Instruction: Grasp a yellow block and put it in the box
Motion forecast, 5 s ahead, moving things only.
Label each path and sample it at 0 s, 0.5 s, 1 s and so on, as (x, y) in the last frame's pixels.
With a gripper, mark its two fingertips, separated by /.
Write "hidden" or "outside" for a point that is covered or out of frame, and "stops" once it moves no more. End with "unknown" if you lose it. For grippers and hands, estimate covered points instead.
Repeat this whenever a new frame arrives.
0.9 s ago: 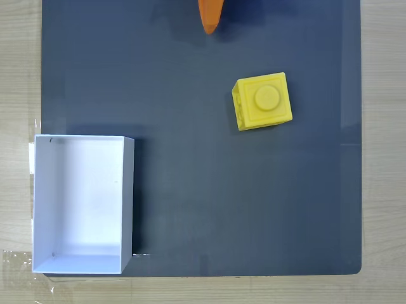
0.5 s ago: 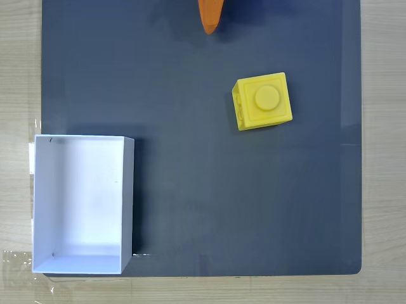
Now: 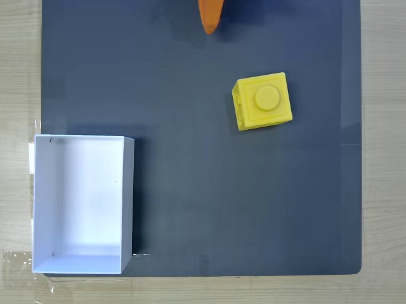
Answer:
yellow block: (262, 102) (262, 102) (262, 102) (262, 102) (262, 102) (261, 113) (220, 169) (49, 246) (67, 223) (79, 216) (84, 224)
gripper: (208, 31)/(208, 32) (212, 43)/(213, 45) (245, 43)/(249, 49) (244, 50)/(270, 101) (249, 76)/(274, 121) (251, 87)/(265, 112) (248, 149)/(263, 179) (47, 220)/(30, 259) (71, 206)/(63, 237) (86, 198)/(78, 230) (84, 199)/(71, 254)

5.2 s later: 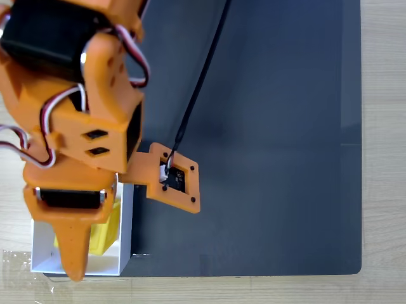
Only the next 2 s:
gripper: (91, 206)/(81, 264) (194, 79)/(194, 80) (209, 15)/(209, 16) (206, 30)/(206, 30) (206, 30)/(206, 30)

